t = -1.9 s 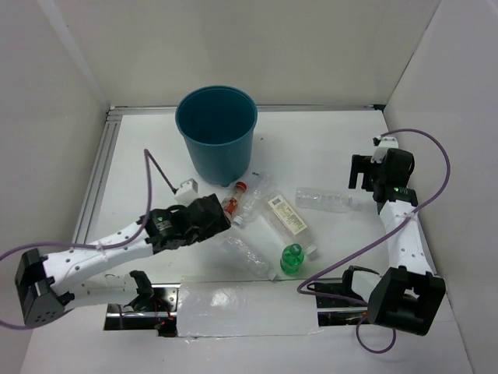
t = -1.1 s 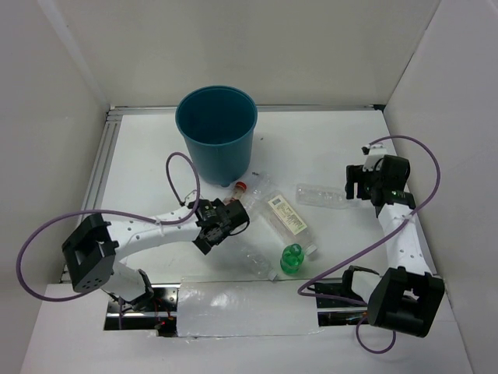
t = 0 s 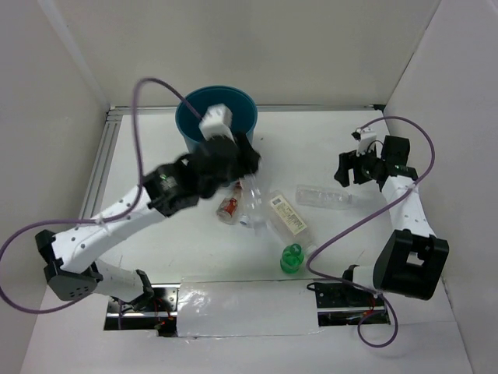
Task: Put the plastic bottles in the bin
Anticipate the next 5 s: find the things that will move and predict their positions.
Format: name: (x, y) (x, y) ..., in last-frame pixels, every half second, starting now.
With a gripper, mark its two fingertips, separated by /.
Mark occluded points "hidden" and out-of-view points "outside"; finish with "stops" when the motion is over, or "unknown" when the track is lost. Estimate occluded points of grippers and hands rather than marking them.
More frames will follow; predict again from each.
clear bottle with white cap: (252, 198) (220, 105) hidden hidden hidden hidden hidden hidden hidden hidden hidden
clear plastic bottle: (325, 197) (324, 197) (324, 197) (322, 197) (320, 129) (207, 83) (221, 107) (235, 130) stops
green bottle: (292, 259) (292, 259) (292, 259) (292, 259) (292, 259) (292, 259) hidden hidden hidden (223, 97) (214, 131)
robot's left gripper: (241, 158)/(259, 155) (189, 69)/(206, 61) (182, 83)/(212, 75) (211, 155)/(239, 166) (245, 216)/(265, 234) (242, 232)/(259, 252) (265, 237)/(279, 263) (299, 241)/(310, 269) (296, 234)/(305, 253) (211, 81)/(234, 87) (197, 97)/(219, 98)
robot's right gripper: (335, 177)/(354, 169) (330, 183)/(343, 171) (329, 200)/(337, 178) (315, 208)/(315, 193) (314, 142)/(319, 128) (200, 97)/(200, 77) (225, 99)/(233, 79) (302, 144)/(315, 124) (325, 169)/(336, 155) (318, 192)/(331, 177) (289, 193)/(305, 179)

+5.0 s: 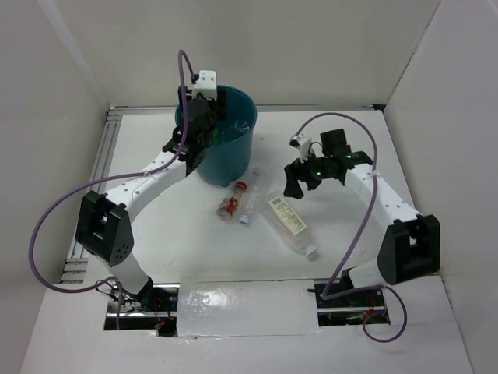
green bottle: (213, 135) (201, 129) (202, 130) (204, 131) (206, 131) (209, 130) hidden hidden hidden hidden hidden
large clear bottle with pale label: (289, 223) (289, 223) (283, 151) (266, 75) (234, 96) (205, 126) hidden hidden hidden (201, 130) (201, 130)
small bottle with red cap and label: (232, 201) (232, 201) (232, 201) (232, 201) hidden hidden hidden (212, 88) (230, 110) (219, 119) (217, 122)
clear bottle with blue-white cap: (252, 196) (252, 196) (253, 196) (254, 196) (254, 196) (254, 196) (266, 210) (283, 229) (290, 235) (290, 229) (275, 202)
robot's left gripper: (193, 95)/(218, 96) (209, 136)/(239, 148) (211, 210)/(236, 222) (208, 208)/(232, 218) (205, 202)/(229, 210) (219, 199)/(233, 205) (235, 185)/(251, 195) (200, 107)/(221, 107) (193, 114)/(223, 117) (183, 176)/(213, 180) (201, 211)/(228, 216)
robot's right gripper: (285, 194)/(300, 180) (273, 219)/(289, 203) (282, 200)/(297, 187) (260, 81)/(276, 56) (203, 88)/(215, 68) (275, 101)/(292, 88) (290, 171)/(301, 170) (291, 179)/(306, 180) (294, 219)/(290, 195) (282, 242)/(282, 217) (277, 213)/(279, 200)

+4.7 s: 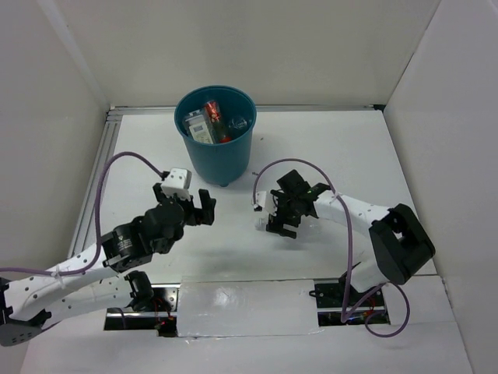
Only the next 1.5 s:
clear bottle with blue-white cap: (289, 225) (268, 189) (246, 152) (226, 120)
robot's left gripper: (186, 194)/(215, 199) (203, 224)/(229, 228) (212, 227)/(237, 232) (213, 226)/(238, 232)
robot's right gripper: (282, 235)/(284, 211) (268, 156)/(272, 140) (219, 74)/(226, 61) (228, 83)/(245, 68)

